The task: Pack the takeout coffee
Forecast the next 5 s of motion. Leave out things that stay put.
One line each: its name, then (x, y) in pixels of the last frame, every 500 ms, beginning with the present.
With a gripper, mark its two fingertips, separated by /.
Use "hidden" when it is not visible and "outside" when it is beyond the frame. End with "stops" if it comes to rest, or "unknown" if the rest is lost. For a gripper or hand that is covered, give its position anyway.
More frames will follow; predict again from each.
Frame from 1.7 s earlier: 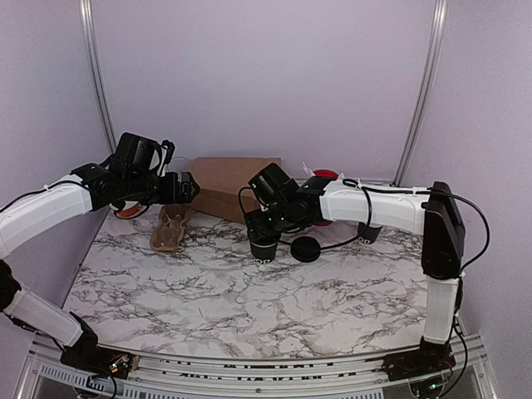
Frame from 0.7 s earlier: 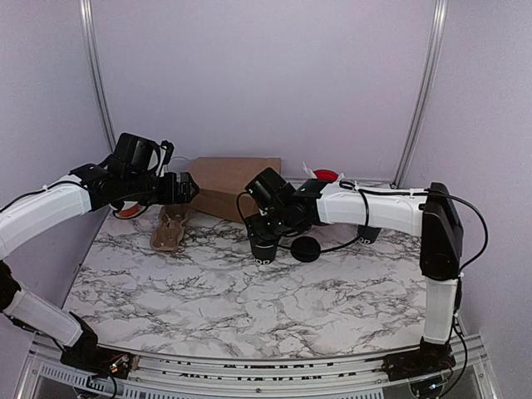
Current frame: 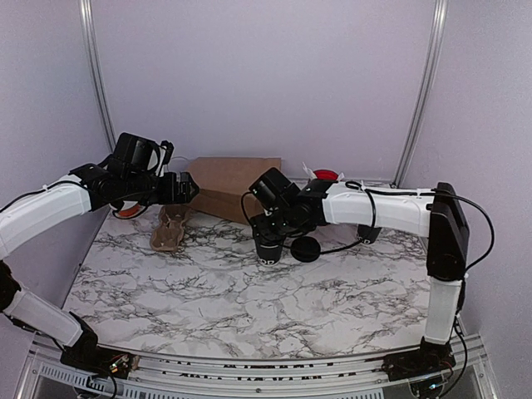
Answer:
black lidded coffee cup: (269, 244) (332, 251) (388, 257) (394, 258) stops
brown paper bag: (231, 190) (231, 190) (231, 190) (231, 190) (231, 190) (231, 190) (231, 190) (231, 190) (231, 190) (228, 187) (204, 202)
robot's left gripper: (167, 193)/(197, 190) (167, 193)/(197, 190) (170, 197)/(200, 193) (171, 198)/(201, 193) (172, 198)/(201, 193) (166, 197)/(196, 189) (162, 180)/(185, 164) (163, 173)/(181, 156) (172, 176)/(179, 168) (181, 146)/(181, 146) (190, 104)/(191, 104)
robot's right gripper: (257, 233)/(281, 226) (309, 230)/(334, 227) (379, 242)/(402, 247) (385, 241)/(415, 250) (387, 231)/(419, 241) (357, 200)/(390, 206) (326, 188)/(358, 190) (324, 186)/(355, 187) (326, 181)/(358, 183) (328, 179)/(360, 182) (325, 184)/(356, 187)

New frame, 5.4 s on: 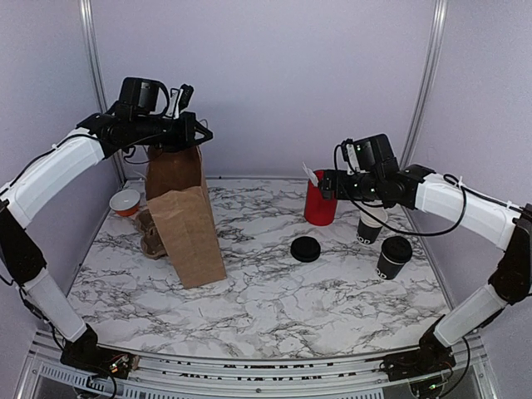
brown paper bag: (185, 215) (204, 223) (208, 226) stops
cardboard cup carrier: (155, 233) (155, 233) (155, 233) (155, 233) (155, 233) (155, 233) (155, 233) (155, 233) (156, 232) (154, 220) (148, 177)
robot's left gripper: (210, 136)/(210, 136) (240, 157)/(240, 157) (242, 156)/(248, 156) (217, 139)/(247, 139) (166, 116)/(199, 106) (107, 163)/(133, 140) (118, 232)/(137, 210) (132, 228)/(138, 219) (136, 223)/(139, 219) (136, 210)/(136, 209) (109, 148)/(109, 148)
robot's right gripper: (319, 185)/(349, 187) (316, 188)/(347, 190) (315, 190)/(345, 191) (314, 188)/(345, 190) (313, 186)/(344, 187) (316, 173)/(346, 175) (324, 161)/(355, 165) (332, 153)/(361, 157) (330, 155)/(359, 159) (328, 156)/(358, 160) (323, 155)/(352, 158)

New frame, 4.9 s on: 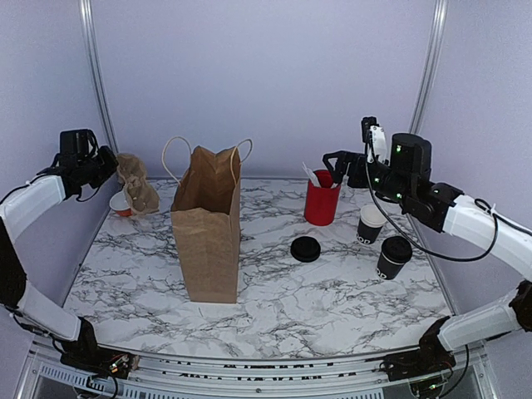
cardboard cup carrier: (137, 185) (191, 145) (246, 105) (326, 203) (326, 291) (321, 306) stops
robot's left gripper: (115, 163)/(116, 163) (95, 70)/(96, 70) (207, 36)/(207, 36) (339, 165)/(340, 165) (336, 263)/(336, 263) (325, 268)/(337, 273) (327, 239)/(349, 249) (326, 185)/(351, 196) (215, 106)/(243, 104) (132, 142)/(156, 129) (119, 175)/(141, 161)
robot's right gripper: (324, 158)/(353, 160) (321, 149)/(350, 151) (363, 127)/(395, 131) (399, 131)/(434, 141) (377, 153)/(412, 158) (361, 168)/(395, 169) (359, 169)/(392, 170) (353, 171)/(386, 171) (333, 188)/(364, 184) (310, 234)/(340, 222) (326, 296)/(351, 284)

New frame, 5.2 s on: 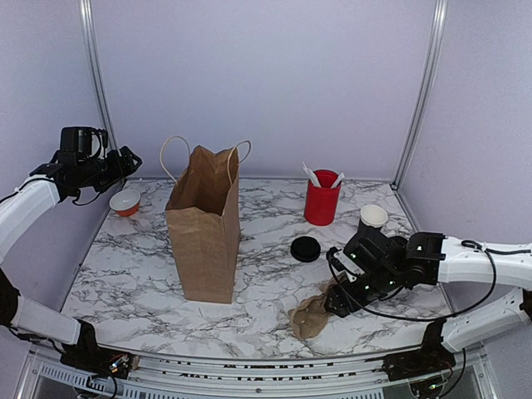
brown paper bag: (205, 225) (205, 225) (205, 225) (205, 225) (205, 225) (205, 225) (205, 225) (205, 225) (198, 228) (190, 231) (189, 233)
cardboard cup carrier: (322, 304) (318, 301) (314, 297) (312, 296) (310, 297) (308, 294) (310, 259) (310, 218) (302, 194) (293, 172) (276, 161)
robot's left gripper: (118, 176)/(140, 161) (114, 176)/(136, 161) (115, 176)/(136, 162) (116, 177)/(137, 162) (119, 178)/(140, 163) (124, 174)/(143, 159) (130, 137)/(141, 125) (159, 139)/(171, 135) (164, 142)/(165, 142) (183, 130)/(183, 130) (228, 172)/(228, 172)
robot's right gripper: (325, 307)/(348, 296) (296, 289)/(318, 276) (299, 293)/(318, 280) (301, 301)/(316, 288) (302, 307)/(315, 294) (302, 301)/(311, 292) (302, 262)/(313, 254) (303, 220)/(316, 213) (304, 203)/(316, 197) (300, 184)/(312, 178) (269, 152)/(280, 145)

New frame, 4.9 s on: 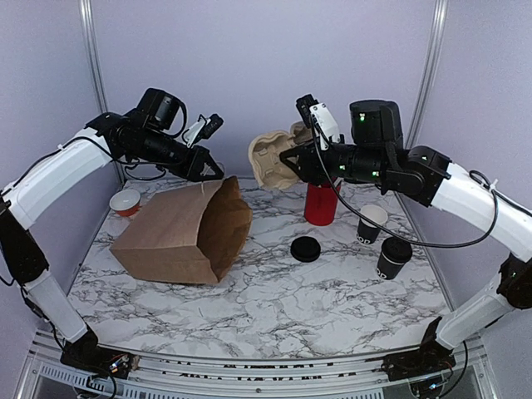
brown paper bag: (185, 233) (203, 234) (209, 233) (214, 232) (237, 232) (255, 224) (254, 230) (248, 227) (250, 224) stops
cardboard cup carrier: (286, 155) (249, 178) (240, 195) (241, 208) (249, 213) (262, 219) (259, 228) (256, 225) stops
robot's left gripper: (221, 176)/(221, 176) (226, 161)/(226, 161) (229, 158)/(229, 158) (232, 156)/(232, 156) (258, 149)/(258, 148) (275, 151)/(275, 151) (262, 157)/(264, 154) (231, 156)/(241, 151) (214, 182)/(226, 183) (220, 195)/(230, 200) (231, 203)/(231, 203)
robot's right gripper: (282, 156)/(294, 151) (244, 180)/(250, 171) (239, 204)/(243, 195) (237, 208)/(242, 201) (248, 213)/(255, 207) (265, 222)/(273, 214) (264, 228)/(272, 221) (262, 228)/(270, 222) (259, 222)/(268, 216) (260, 223)/(269, 216) (264, 222)/(273, 215)

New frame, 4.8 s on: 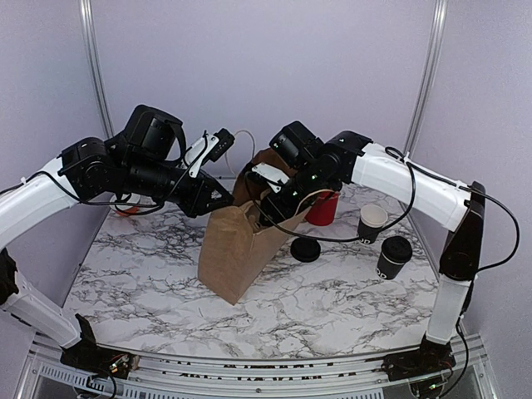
brown paper bag: (253, 224) (252, 227) (247, 238) (245, 235) stops
robot's left gripper: (229, 199)/(232, 202) (232, 206)/(232, 206) (233, 211)/(233, 211) (223, 202)/(223, 202) (218, 199)/(218, 199) (217, 199)/(217, 199) (215, 197)/(216, 197) (214, 194)/(214, 195) (213, 194)/(213, 194) (212, 179)/(213, 180) (194, 143)/(214, 149)
robot's right gripper: (262, 223)/(271, 216) (263, 226)/(272, 219) (256, 253)/(264, 244) (250, 256)/(258, 248) (246, 252)/(255, 244) (244, 252)/(256, 242) (240, 246)/(257, 232) (235, 227)/(254, 212) (236, 206)/(256, 190) (241, 175)/(264, 157) (245, 139)/(279, 122)

